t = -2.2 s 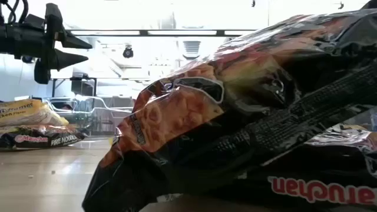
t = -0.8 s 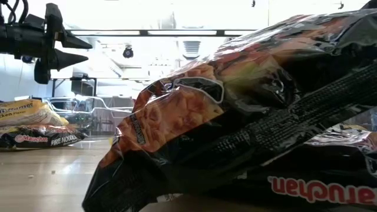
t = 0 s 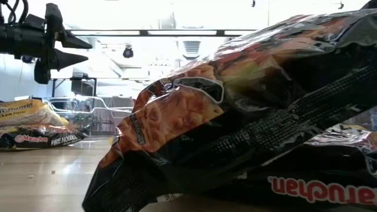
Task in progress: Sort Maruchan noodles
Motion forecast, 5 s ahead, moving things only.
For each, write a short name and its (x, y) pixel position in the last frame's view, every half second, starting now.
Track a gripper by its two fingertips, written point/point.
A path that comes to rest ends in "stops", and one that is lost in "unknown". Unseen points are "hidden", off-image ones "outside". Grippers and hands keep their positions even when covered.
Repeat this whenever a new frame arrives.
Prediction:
robot's left gripper: (89, 57)/(92, 48) (89, 57)/(92, 48) (89, 57)/(92, 48) (89, 57)/(92, 48) (89, 57)/(92, 48) (89, 57)/(92, 48) (89, 57)/(92, 48) (88, 57)/(91, 48) (93, 52)/(94, 42) (96, 56)/(97, 46) (99, 48)/(101, 39)
robot's right gripper: (285, 79)/(283, 82) (285, 79)/(283, 82) (285, 79)/(283, 82) (285, 80)/(283, 81) (285, 80)/(283, 81) (284, 71)/(282, 73) (284, 73)/(282, 77) (283, 70)/(282, 77) (281, 66)/(280, 74) (271, 69)/(272, 77) (260, 66)/(262, 73)

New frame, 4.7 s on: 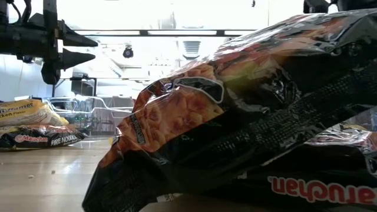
robot's left gripper: (96, 55)/(98, 45) (102, 55)/(104, 46) (107, 63)/(110, 56) (115, 62)/(120, 58) (123, 76)/(128, 74) (134, 83)/(139, 82) (152, 96)/(158, 98) (158, 113)/(164, 115) (168, 119)/(172, 121) (175, 124)/(179, 127) (171, 129)/(175, 132)
robot's right gripper: (266, 66)/(267, 74) (256, 68)/(259, 76) (243, 68)/(247, 76) (236, 80)/(240, 87) (227, 87)/(231, 93) (222, 91)/(226, 97) (217, 102)/(222, 106) (212, 109)/(217, 113) (210, 109)/(218, 115) (206, 116)/(216, 123) (200, 120)/(210, 127)

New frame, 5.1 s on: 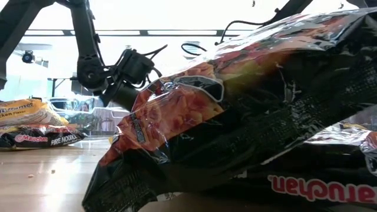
robot's left gripper: (170, 130)/(174, 133) (168, 133)/(171, 135) (168, 134)/(171, 136) (171, 133)/(174, 135) (171, 133)/(174, 135) (172, 129)/(175, 131) (176, 113)/(179, 114) (177, 103)/(180, 103) stops
robot's right gripper: (200, 122)/(210, 129) (193, 122)/(202, 129) (188, 117)/(197, 124) (186, 114)/(195, 121) (187, 116)/(193, 121) (189, 117)/(193, 120) (197, 107)/(201, 109) (216, 80)/(219, 82) (256, 66)/(258, 66) (267, 72)/(267, 71) (271, 78)/(269, 75)

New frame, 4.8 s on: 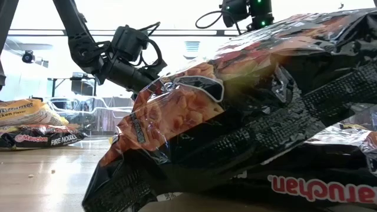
robot's right gripper: (268, 75)/(267, 73) (279, 83)/(276, 81) (290, 90)/(286, 88) (302, 100)/(296, 99) (292, 104)/(285, 104) (291, 109)/(285, 108) (294, 116)/(288, 117) (285, 121)/(279, 121) (280, 122)/(274, 121) (278, 118)/(269, 116) (269, 110)/(262, 107)

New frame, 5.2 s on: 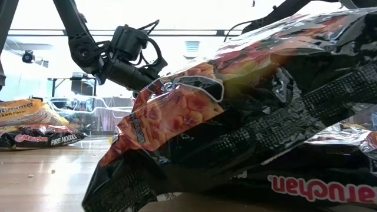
robot's left gripper: (178, 102)/(180, 102) (177, 102)/(181, 102) (180, 104)/(183, 103) (186, 84)/(188, 82) (185, 73)/(188, 71) (186, 68)/(188, 65) (186, 69)/(188, 67) (180, 86)/(182, 84) (171, 102)/(174, 99) (169, 128)/(173, 125) (173, 123)/(177, 119)
robot's right gripper: (262, 105)/(257, 101) (248, 100)/(250, 98) (213, 101)/(217, 104) (206, 114)/(212, 115) (208, 121)/(213, 121) (203, 129)/(209, 128) (201, 138)/(207, 137) (205, 136)/(209, 134) (215, 117)/(219, 116) (219, 131)/(223, 130) (220, 145)/(224, 143)

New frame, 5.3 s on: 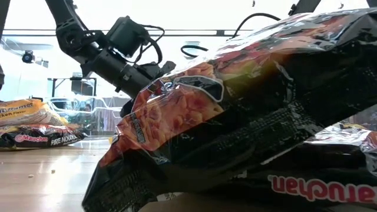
robot's left gripper: (175, 114)/(181, 110) (159, 122)/(170, 113) (161, 126)/(172, 118) (169, 136)/(179, 127) (179, 131)/(189, 121) (183, 127)/(188, 121) (185, 126)/(189, 122) (186, 121)/(190, 118) (192, 117)/(193, 116) (192, 119)/(193, 118) (193, 104)/(195, 102)
robot's right gripper: (221, 146)/(225, 144) (222, 147)/(226, 145) (223, 149)/(227, 146) (222, 148)/(227, 146) (223, 149)/(227, 146) (224, 149)/(228, 146) (229, 142)/(233, 139) (226, 104)/(229, 105) (234, 107)/(238, 108) (234, 136)/(238, 136) (236, 143)/(239, 143)

